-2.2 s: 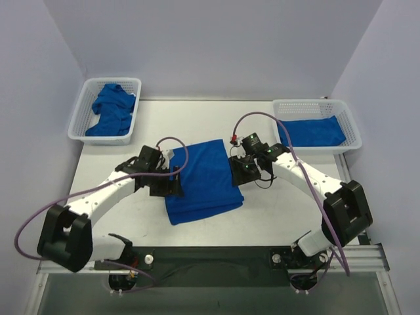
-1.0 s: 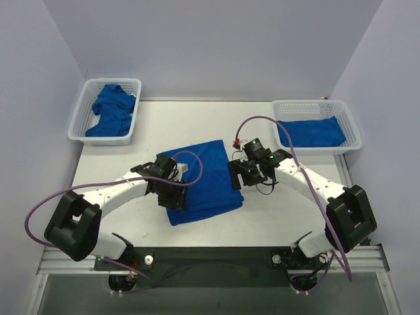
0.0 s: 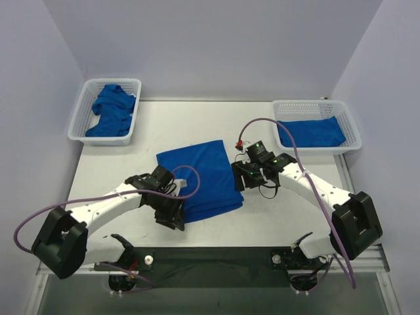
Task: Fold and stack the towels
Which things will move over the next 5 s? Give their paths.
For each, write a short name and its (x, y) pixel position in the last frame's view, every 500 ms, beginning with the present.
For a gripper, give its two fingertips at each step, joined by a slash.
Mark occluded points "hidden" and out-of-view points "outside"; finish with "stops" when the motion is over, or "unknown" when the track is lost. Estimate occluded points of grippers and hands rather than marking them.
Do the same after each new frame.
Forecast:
blue towel: (199, 182) (199, 182) (199, 182) (199, 183) (203, 165) stops
robot's left gripper: (174, 228)/(184, 228) (165, 213)/(178, 211) (164, 190)/(171, 187) (169, 167)/(175, 165) (174, 148)/(186, 145) (170, 174)/(186, 172) (169, 198)/(183, 195) (172, 194)/(183, 191) (171, 197)/(178, 195) (174, 196)/(175, 196) (173, 199)/(173, 199)
robot's right gripper: (235, 189)/(246, 184) (233, 187)/(243, 182) (223, 178)/(227, 176) (219, 176)/(221, 174) (223, 160)/(228, 159) (228, 172)/(233, 171) (235, 186)/(236, 186) stops

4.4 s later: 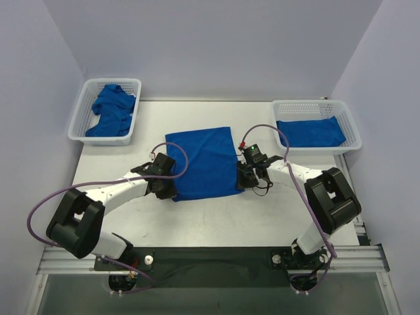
blue towel: (203, 164) (203, 164) (202, 166) (204, 168) (207, 171) (211, 184) (213, 193) stops
robot's left gripper: (173, 196)/(175, 195) (173, 196)/(174, 196) (164, 206)/(175, 204) (171, 182)/(183, 180) (174, 192)/(187, 191) (165, 204)/(186, 205) (161, 167)/(180, 165) (166, 162)/(179, 162) stops
robot's right gripper: (236, 188)/(237, 188) (236, 188)/(237, 188) (237, 188)/(238, 188) (232, 176)/(234, 176) (236, 193)/(239, 192) (244, 214)/(250, 213) (236, 151)/(248, 149) (231, 153)/(244, 151) (229, 150)/(239, 149) (228, 152)/(234, 151) (229, 150)/(235, 150)

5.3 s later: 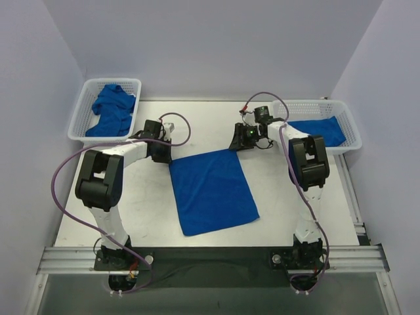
blue towel: (213, 192) (212, 191) (210, 184) (205, 160) (203, 144) (215, 172) (215, 169) (215, 164) (215, 171) (215, 175) (215, 178)
robot's left gripper: (170, 162)/(172, 163) (171, 162)/(172, 162) (168, 151)/(169, 151) (161, 105)/(162, 106) (150, 116)/(152, 117) (170, 136)/(172, 137) (177, 131)/(178, 131) (177, 131)/(178, 131) (176, 149)/(178, 149) (181, 177)/(182, 177) (178, 179)/(179, 179)
robot's right gripper: (230, 150)/(234, 150) (231, 150)/(231, 150) (239, 141)/(239, 141) (248, 106)/(248, 106) (256, 117)/(256, 117) (246, 126)/(246, 126) (244, 126)/(244, 126) (246, 132)/(246, 132) (248, 139)/(248, 139) (250, 168)/(250, 168) (250, 173)/(250, 173)

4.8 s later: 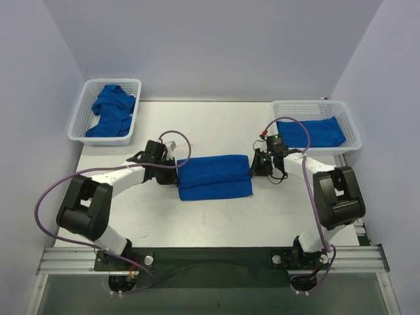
blue towel: (215, 177) (215, 179) (215, 180) (215, 181) (216, 182) (218, 183) (219, 183) (219, 183) (219, 183) (214, 182) (207, 185)
robot's left gripper: (179, 183)/(180, 183) (177, 169)/(178, 169) (176, 188)/(178, 187) (171, 183)/(188, 182) (188, 190)/(192, 190) (176, 201)/(186, 202) (184, 192)/(191, 192) (176, 197)/(189, 198) (184, 186)/(195, 187) (172, 192)/(182, 192) (167, 172)/(187, 176)
robot's right gripper: (249, 174)/(249, 174) (251, 164)/(251, 164) (251, 188)/(251, 188) (242, 179)/(252, 178) (242, 188)/(243, 188) (249, 194)/(251, 194) (246, 171)/(248, 171) (247, 175)/(249, 175) (244, 165)/(246, 165) (247, 165)/(249, 166) (256, 156)/(272, 159)

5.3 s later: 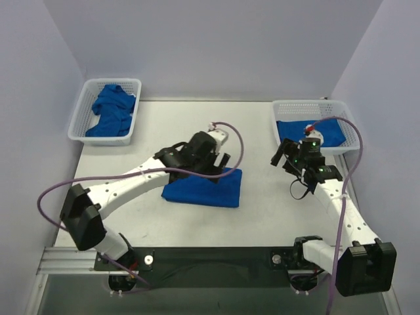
blue towel: (203, 186) (203, 186) (203, 186) (200, 184) (193, 180) (193, 179) (194, 179) (200, 179) (208, 178) (215, 178) (253, 145)
robot's left gripper: (200, 162)/(220, 174) (228, 188)/(242, 204) (235, 195)/(238, 200) (232, 196)/(232, 196) (227, 192)/(227, 192) (224, 185)/(224, 185) (225, 182)/(225, 182) (226, 181)/(226, 181) (226, 182)/(231, 184) (192, 153)/(214, 157) (152, 186)/(173, 187)
robot's right gripper: (271, 160)/(292, 166) (285, 181)/(305, 192) (284, 186)/(304, 197) (263, 183)/(278, 195) (234, 168)/(242, 180) (230, 170)/(238, 183) (225, 171)/(233, 185) (218, 172)/(224, 183) (222, 183)/(222, 184) (238, 174)/(238, 174) (265, 126)/(266, 126)

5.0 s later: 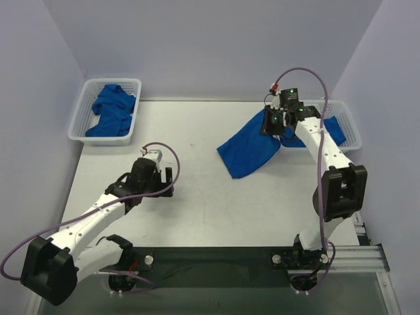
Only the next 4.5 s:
blue towel: (251, 146) (281, 130) (291, 127) (293, 126) (296, 124) (299, 124) (302, 125) (306, 128) stops
robot's right gripper: (260, 131)/(260, 131) (291, 116)/(292, 116) (304, 115)/(305, 115) (308, 115)/(308, 115) (314, 115)/(315, 115) (319, 115)/(320, 115) (321, 118)/(322, 118) (324, 119)/(325, 119) (324, 121)/(324, 121) (325, 124)/(325, 124)

